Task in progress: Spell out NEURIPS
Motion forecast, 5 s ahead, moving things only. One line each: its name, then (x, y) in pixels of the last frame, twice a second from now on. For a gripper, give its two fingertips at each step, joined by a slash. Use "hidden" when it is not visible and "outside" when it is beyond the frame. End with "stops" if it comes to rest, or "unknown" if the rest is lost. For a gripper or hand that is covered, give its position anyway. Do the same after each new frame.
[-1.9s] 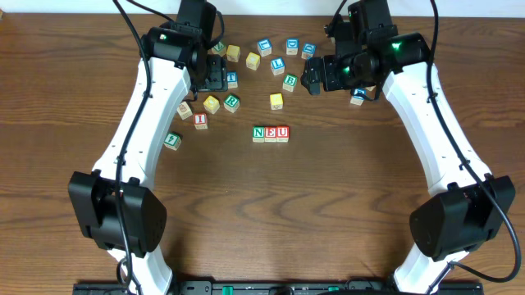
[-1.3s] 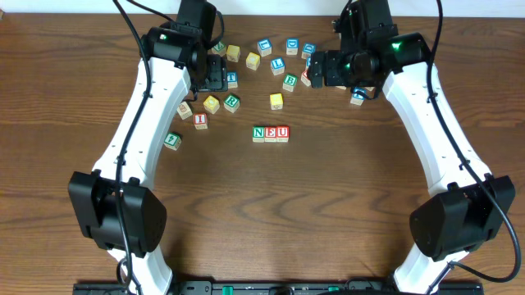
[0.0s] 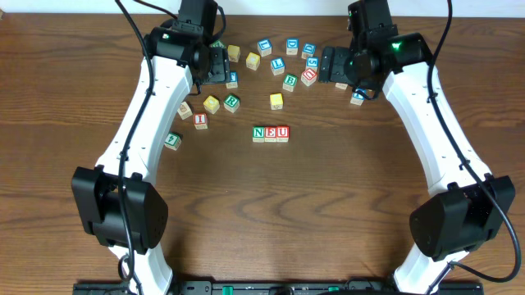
green R block: (231, 103) (231, 103) (231, 103) (231, 103) (231, 103) (231, 102) (235, 98) (249, 95) hidden hidden hidden
robot's left gripper: (191, 69)/(223, 68) (207, 76)/(236, 81) (222, 91)/(247, 99) (226, 99)/(246, 105) (230, 99)/(243, 104) (233, 101)/(242, 103) (231, 90)/(240, 92) (265, 99)/(275, 100) (298, 115)/(309, 117) (297, 126)/(307, 127) (300, 126)/(310, 126)
robot's right gripper: (322, 70)/(360, 77) (323, 71)/(361, 78) (323, 71)/(362, 78) (324, 71)/(363, 78) (324, 71)/(363, 78) (325, 72)/(365, 78) (343, 67)/(385, 76) (382, 66)/(423, 80) stops

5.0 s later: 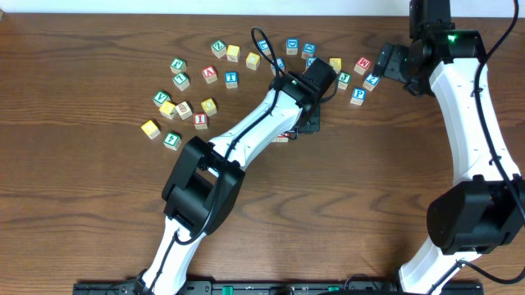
robot's left gripper: (300, 126)/(310, 126) (300, 134)/(310, 134) (298, 134)/(313, 134) (299, 133)/(314, 134) (294, 102)/(311, 104) (222, 85)/(238, 83) (205, 83)/(221, 80) stops
robot's right gripper: (382, 69)/(423, 83) (382, 69)/(423, 84) (382, 69)/(423, 84) (382, 69)/(423, 84) (384, 72)/(418, 83) (361, 94)/(370, 97) (321, 119)/(321, 119) (313, 129)/(313, 129) (308, 132)/(308, 132) stops

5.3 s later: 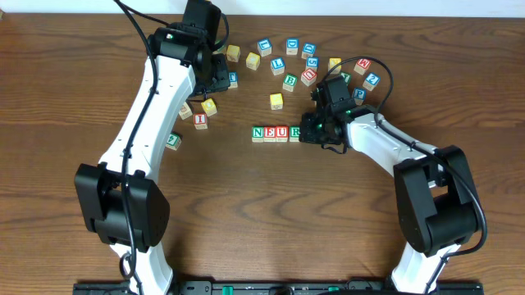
robot's left gripper: (205, 83)/(221, 81) (205, 83)/(221, 81) (205, 83)/(221, 81) (205, 83)/(221, 81) (205, 83)/(221, 81) (205, 83)/(221, 81) (201, 79)/(218, 78) (197, 71)/(211, 70) (194, 71)/(214, 70) (192, 67)/(217, 65) (192, 61)/(219, 59)
robot's right gripper: (304, 133)/(304, 133) (303, 133)/(303, 133) (302, 133)/(302, 133) (299, 133)/(299, 133) (316, 128)/(317, 128) (332, 115)/(334, 115) (339, 91)/(346, 92) (340, 91)/(350, 92) (335, 89)/(354, 90) (326, 85)/(348, 85) (314, 60)/(336, 61)

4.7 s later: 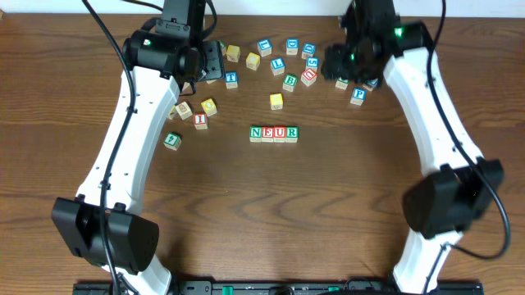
robot's left gripper: (192, 62)/(219, 60) (193, 62)/(220, 61) (195, 65)/(222, 63) (197, 72)/(223, 71) (195, 101)/(219, 100) (195, 115)/(215, 114) (197, 121)/(215, 119) (201, 119)/(211, 118) (203, 100)/(214, 99) (283, 95)/(295, 97) (309, 123)/(320, 125)
robot's right gripper: (322, 67)/(346, 68) (300, 65)/(323, 64) (282, 66)/(304, 64) (282, 69)/(305, 68) (282, 72)/(307, 71) (282, 73)/(308, 72) (282, 74)/(309, 73) (282, 74)/(309, 72) (312, 61)/(339, 63) (369, 55)/(392, 61) (377, 59)/(402, 66)

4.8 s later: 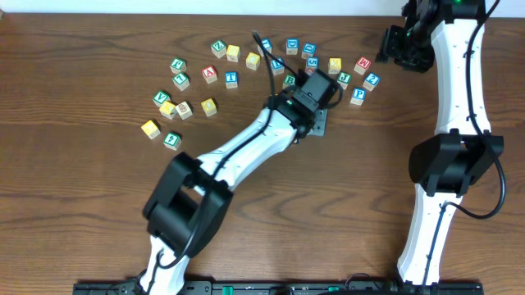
robot's left gripper: (309, 118)/(321, 120) (308, 126)/(320, 128) (310, 134)/(321, 137) (308, 133)/(320, 135) (309, 133)/(320, 135) (309, 133)/(320, 136) (307, 133)/(321, 136) (307, 132)/(320, 135) (257, 85)/(274, 85) (188, 85)/(203, 82) (183, 85)/(198, 81)
robot's right gripper: (378, 59)/(401, 66) (376, 59)/(402, 67) (376, 60)/(403, 68) (375, 61)/(403, 68) (372, 61)/(401, 68) (372, 61)/(402, 68) (372, 61)/(402, 68) (371, 61)/(402, 69) (355, 80)/(370, 82) (327, 116)/(331, 116) (320, 128)/(320, 128)

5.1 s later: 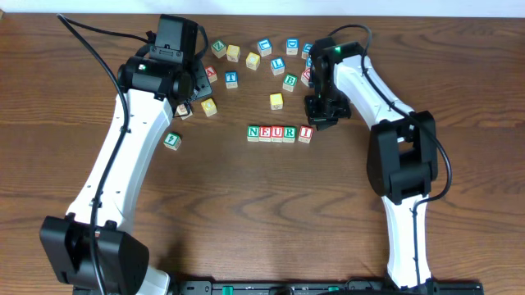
red I block: (305, 134) (302, 134) (300, 135) (296, 136) stops
robot's right gripper: (318, 128)/(318, 128) (310, 131)/(310, 131) (309, 136)/(313, 136) (305, 137)/(309, 137) (303, 133)/(306, 133) (303, 129)/(305, 129) (303, 108)/(307, 108) (301, 82)/(316, 81) (310, 63)/(330, 62) (338, 53)/(362, 56) (349, 85)/(373, 89)

